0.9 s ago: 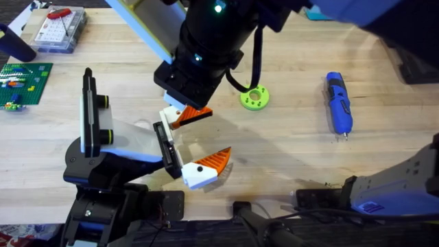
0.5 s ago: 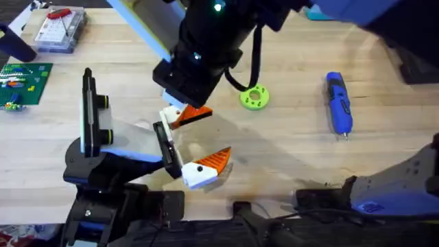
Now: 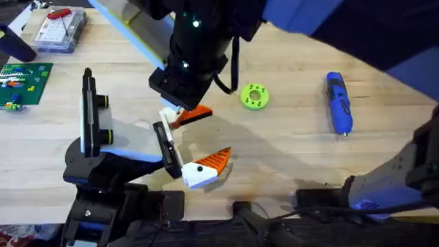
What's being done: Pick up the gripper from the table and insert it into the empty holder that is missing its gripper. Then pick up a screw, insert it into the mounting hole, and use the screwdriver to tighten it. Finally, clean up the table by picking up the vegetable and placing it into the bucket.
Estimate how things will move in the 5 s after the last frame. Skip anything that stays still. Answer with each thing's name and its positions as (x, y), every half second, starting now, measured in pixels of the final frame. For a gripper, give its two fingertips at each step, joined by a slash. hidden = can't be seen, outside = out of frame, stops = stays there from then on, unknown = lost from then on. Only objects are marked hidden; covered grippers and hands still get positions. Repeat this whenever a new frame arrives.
right gripper: (180, 106)/(178, 108) (180, 104)/(178, 108) (178, 106)/(175, 110) (177, 107)/(175, 111) (178, 108)/(176, 112) (178, 109)/(176, 112) (178, 110)/(176, 113) (178, 110)/(176, 113) (178, 110)/(176, 113) (178, 110)/(176, 113) (182, 102)/(172, 119)

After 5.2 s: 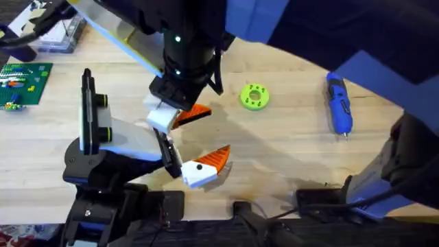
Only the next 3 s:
small black screw: hidden hidden hidden (178, 112) (178, 112) (182, 123) (185, 130)
left gripper: (211, 111)/(230, 145) (212, 112)/(230, 145) (212, 112)/(230, 146) (212, 112)/(230, 146) (212, 112)/(230, 146) (217, 120)/(225, 135) (221, 126)/(221, 128)
right gripper: (185, 97)/(169, 123) (187, 95)/(171, 124) (212, 87)/(195, 118) (243, 71)/(224, 104) (257, 77)/(236, 117) (259, 79)/(237, 120) (277, 75)/(265, 97)

